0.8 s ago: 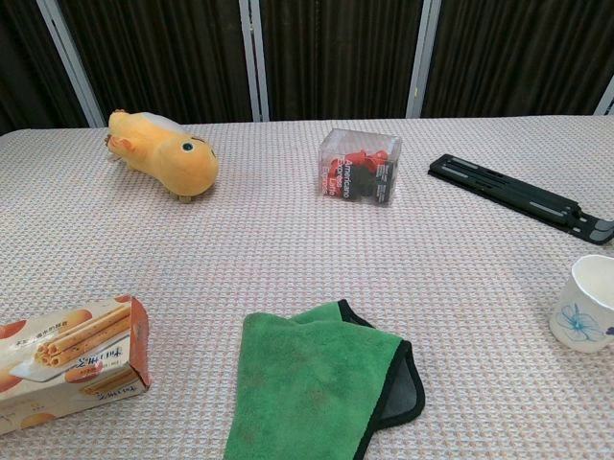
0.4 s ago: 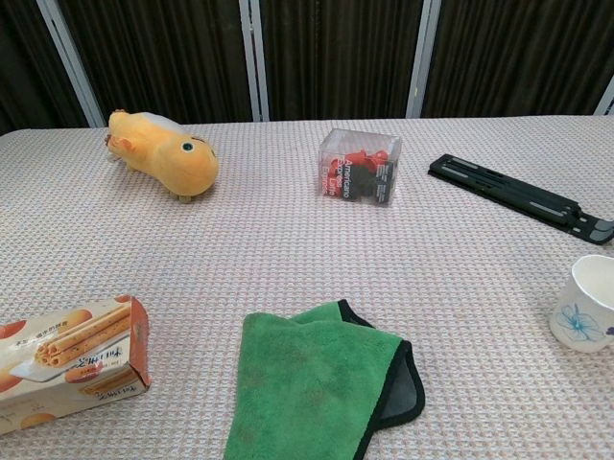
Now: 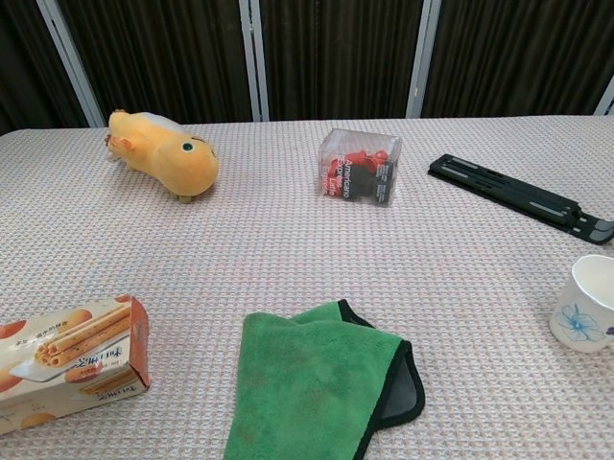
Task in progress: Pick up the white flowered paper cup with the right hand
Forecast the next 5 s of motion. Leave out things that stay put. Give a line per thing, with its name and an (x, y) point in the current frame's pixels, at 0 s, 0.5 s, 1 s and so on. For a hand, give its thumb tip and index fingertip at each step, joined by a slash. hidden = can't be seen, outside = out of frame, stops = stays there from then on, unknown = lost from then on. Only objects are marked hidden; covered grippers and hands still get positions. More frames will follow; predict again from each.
white flowered paper cup: (594, 303) (594, 303) (594, 303) (594, 303) (594, 303) (596, 304) (574, 282) (541, 268) (565, 259) (577, 259) (579, 264)
right robot hand: outside outside outside (612, 283)/(576, 205) (612, 301)/(569, 238) (612, 318)/(571, 261) (592, 300)/(558, 246) (556, 283)/(531, 234) (587, 278)/(559, 230) (588, 281)/(546, 199) (572, 292)/(534, 227)

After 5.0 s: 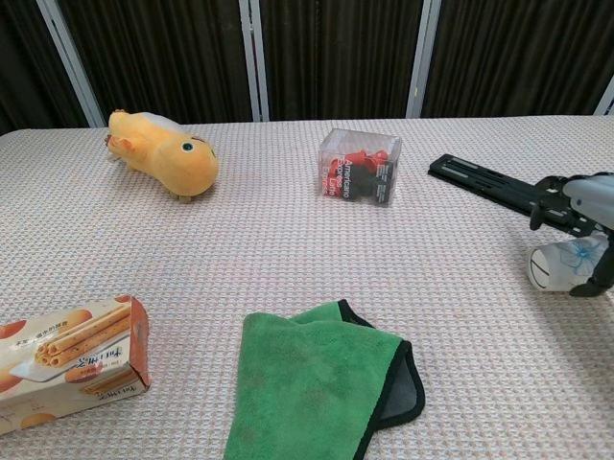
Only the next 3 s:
white flowered paper cup: (579, 264) (584, 270) (557, 245) (527, 225) (526, 252) (540, 257) (547, 267)
right robot hand: (572, 292)/(534, 227) (570, 290)/(553, 249) (538, 259)/(529, 218) (508, 219)/(526, 188) (508, 245)/(526, 215) (537, 253)/(547, 214) (565, 223)/(584, 140)

